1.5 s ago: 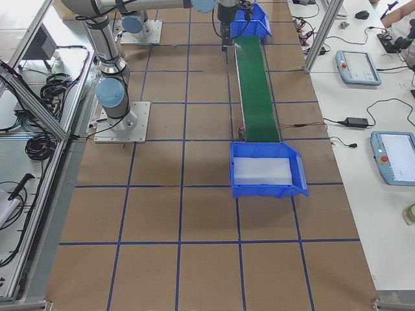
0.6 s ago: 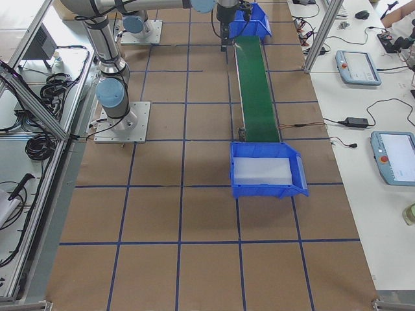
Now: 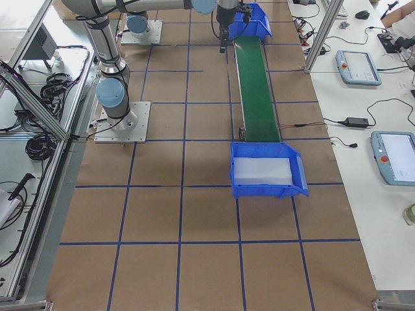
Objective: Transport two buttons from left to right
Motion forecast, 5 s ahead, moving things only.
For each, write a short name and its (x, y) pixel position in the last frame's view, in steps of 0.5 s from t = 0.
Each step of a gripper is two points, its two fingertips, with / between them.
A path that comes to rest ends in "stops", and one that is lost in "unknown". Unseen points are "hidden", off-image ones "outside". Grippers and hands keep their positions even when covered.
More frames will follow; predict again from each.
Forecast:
right gripper: outside outside outside (246, 23)/(246, 20) outside outside outside (250, 43)/(250, 39) outside outside outside

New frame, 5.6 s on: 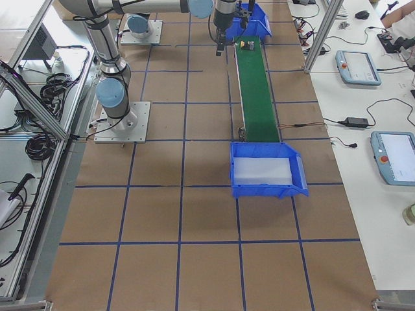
yellow-capped push button: (247, 45) (247, 47) (247, 48) (247, 49) (248, 51) (248, 53) (249, 54) (249, 56) (249, 57) (250, 58) hidden
left gripper: (219, 56)/(219, 52) (219, 56)/(219, 52) (222, 60)/(222, 55) (225, 63)/(226, 59) (229, 67)/(229, 62) (231, 73)/(231, 68) (232, 79)/(232, 74) (234, 83)/(234, 78) (234, 85)/(234, 79) stops
right gripper: (250, 14)/(250, 11) (251, 19)/(251, 16) outside outside outside outside outside outside outside (253, 32)/(253, 29) outside

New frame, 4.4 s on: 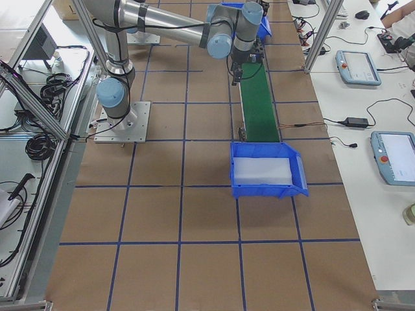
yellow-capped push button: (250, 58) hidden hidden hidden hidden hidden hidden hidden (252, 71) stops
left gripper: (235, 86)/(235, 80) (236, 87)/(236, 82) (237, 88)/(237, 83) (238, 90)/(238, 85) (241, 93)/(241, 88) (243, 94)/(243, 88) (244, 95)/(244, 89) (246, 94)/(246, 89) stops

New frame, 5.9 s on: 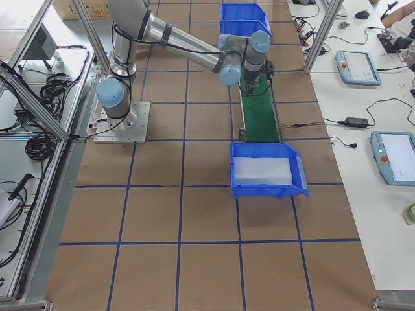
yellow-capped push button: (252, 77) (252, 79) (253, 80) (253, 81) (253, 82) (254, 84) (254, 86) (254, 87) (255, 89) (255, 90) (258, 91)
left gripper: (248, 97)/(248, 91) (249, 97)/(249, 91) (249, 97)/(249, 91) (249, 96)/(249, 91) (250, 96)/(250, 91) (255, 97)/(255, 91) (258, 97)/(258, 92) (258, 97)/(258, 92) (259, 98)/(258, 92) stops

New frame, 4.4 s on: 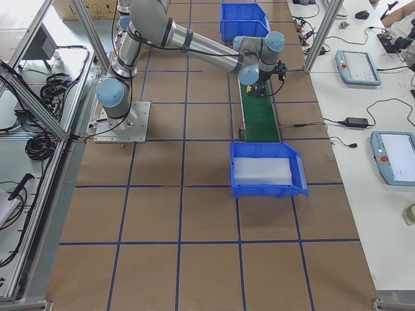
yellow-capped push button: (255, 90) (257, 91) (260, 91) (262, 92) (268, 114) (266, 137) (263, 158) (260, 171) (257, 171) stops
left gripper: (259, 98)/(259, 93) (262, 97)/(261, 93) (264, 97)/(263, 93) (266, 97)/(265, 93) (273, 119)/(272, 115) (271, 142)/(270, 138) (268, 163)/(268, 158) (269, 171)/(268, 165) (277, 147)/(271, 137) (285, 123)/(275, 108) (274, 104)/(267, 93)

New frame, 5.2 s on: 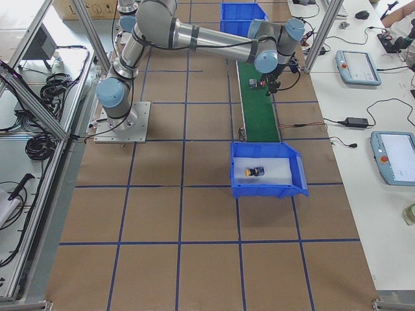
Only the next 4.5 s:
red-capped push button: (257, 84) (257, 85) (257, 87) (258, 88) (259, 89) (260, 90) (262, 91) (267, 101) (275, 116) (281, 128)
left gripper: (268, 96)/(263, 86) (264, 96)/(260, 87) (259, 96)/(256, 87) (258, 96)/(255, 88) (258, 96)/(256, 89) (258, 96)/(257, 90) (259, 96)/(257, 91) (264, 106)/(262, 101) (271, 121)/(270, 116) (278, 133)/(276, 128)

